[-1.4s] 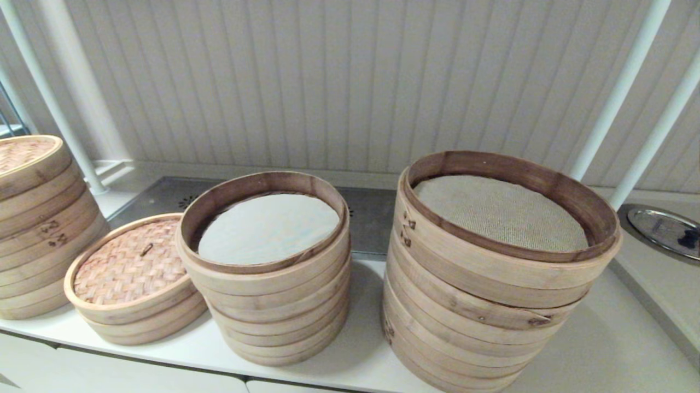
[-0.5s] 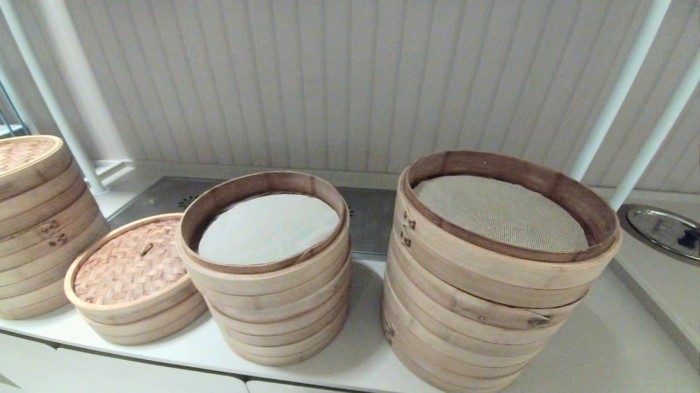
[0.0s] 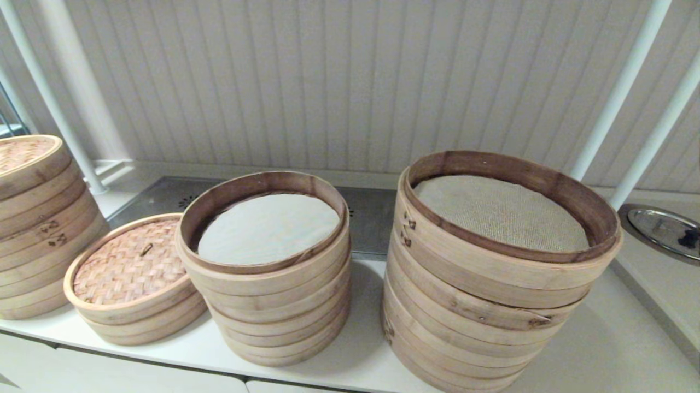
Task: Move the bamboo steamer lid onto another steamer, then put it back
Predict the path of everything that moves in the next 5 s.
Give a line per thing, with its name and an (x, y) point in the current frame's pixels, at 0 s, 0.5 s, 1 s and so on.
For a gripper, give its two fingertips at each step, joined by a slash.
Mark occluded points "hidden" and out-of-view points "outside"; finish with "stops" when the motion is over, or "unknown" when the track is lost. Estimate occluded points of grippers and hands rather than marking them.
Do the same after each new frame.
robot's left gripper: outside outside (51, 248)/(52, 248) (85, 252)/(109, 250) (114, 243)/(155, 241) (124, 239)/(170, 237) (126, 244)/(174, 242) (140, 244)/(161, 243) (150, 244)/(151, 244) (149, 238)/(150, 238) (147, 237)/(148, 237)

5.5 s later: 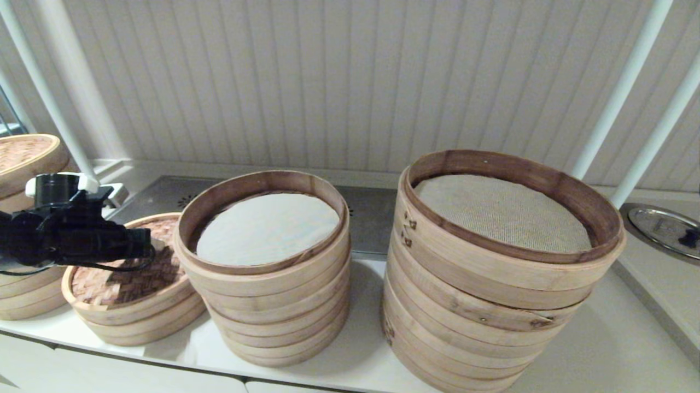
robot's left gripper: (134, 245)/(161, 242) (129, 247)/(163, 244) (147, 246)/(149, 246) (145, 245)/(147, 245) (142, 240)/(144, 239) (140, 233)/(141, 233) (143, 240)/(145, 240) (129, 242)/(160, 240) (120, 245)/(164, 244) (129, 249)/(156, 248) (140, 250)/(141, 250)

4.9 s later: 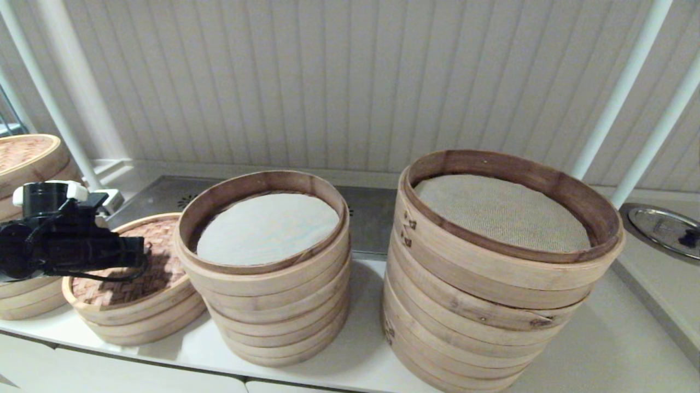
woven bamboo steamer lid: (137, 269) (137, 269) (133, 267) (130, 262) (124, 255) (118, 242) (111, 225) (104, 210) (99, 198) (92, 184) (96, 168)
robot's left gripper: (140, 250)/(141, 250) (139, 249)/(141, 249) (138, 245)/(139, 245) (135, 238)/(136, 238) (130, 230)/(132, 230) (123, 215)/(125, 215) (112, 197)/(114, 197) (102, 180)/(104, 180) (97, 167)/(99, 167) (89, 152)/(91, 152) (90, 132)/(92, 132)

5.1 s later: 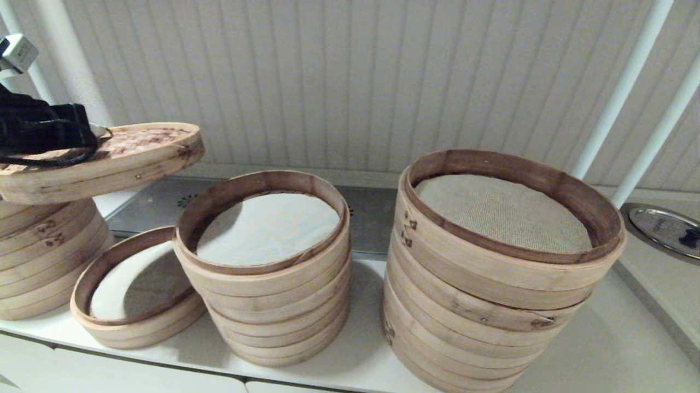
woven bamboo steamer lid: (98, 164) (138, 150) (179, 158) (220, 168) (246, 174) (255, 177) (257, 183) (258, 187) (262, 189) (265, 195) (263, 202)
robot's left gripper: (97, 128)/(99, 128) (141, 113)/(143, 113) (199, 119)/(201, 119) (241, 138)/(243, 138) (251, 142)/(252, 142) (259, 143)/(261, 144) (262, 149)/(264, 149) (260, 151)/(262, 151) (265, 152)/(267, 152) (268, 159)/(270, 159) (262, 167)/(264, 167)

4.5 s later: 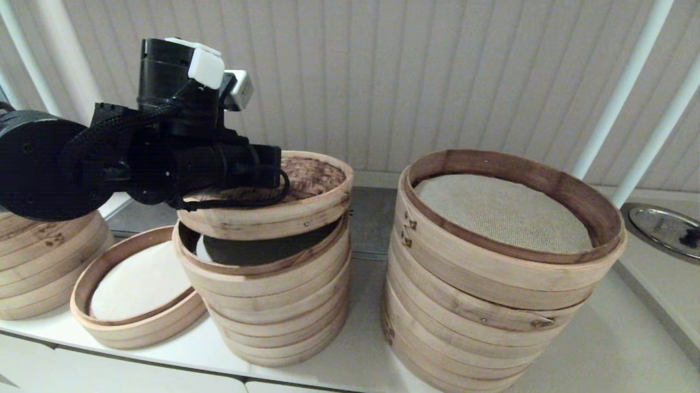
woven bamboo steamer lid: (265, 195) (263, 202) (262, 209) (260, 215) stops
robot's left gripper: (268, 159)/(270, 160) (261, 167)/(263, 167) (258, 172)/(260, 173) (263, 174)/(265, 174) (263, 181)/(265, 181) (263, 187)/(265, 187) (247, 176)/(281, 180) (203, 128)/(252, 132) (35, 74)/(37, 74) outside outside

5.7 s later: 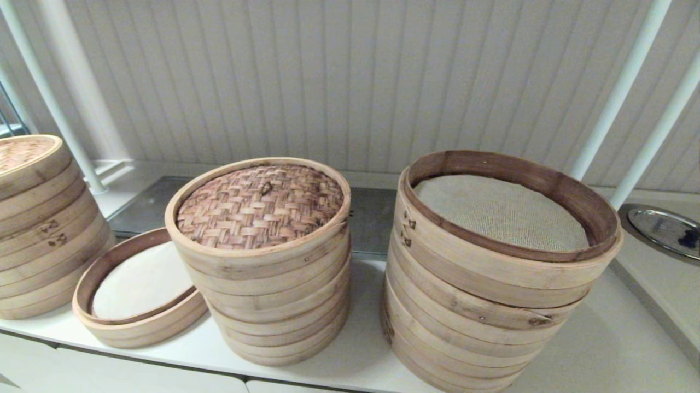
robot's left gripper: outside outside outside outside outside outside outside outside (70, 139)/(71, 139) (149, 143)/(151, 143) (206, 141)/(244, 144)

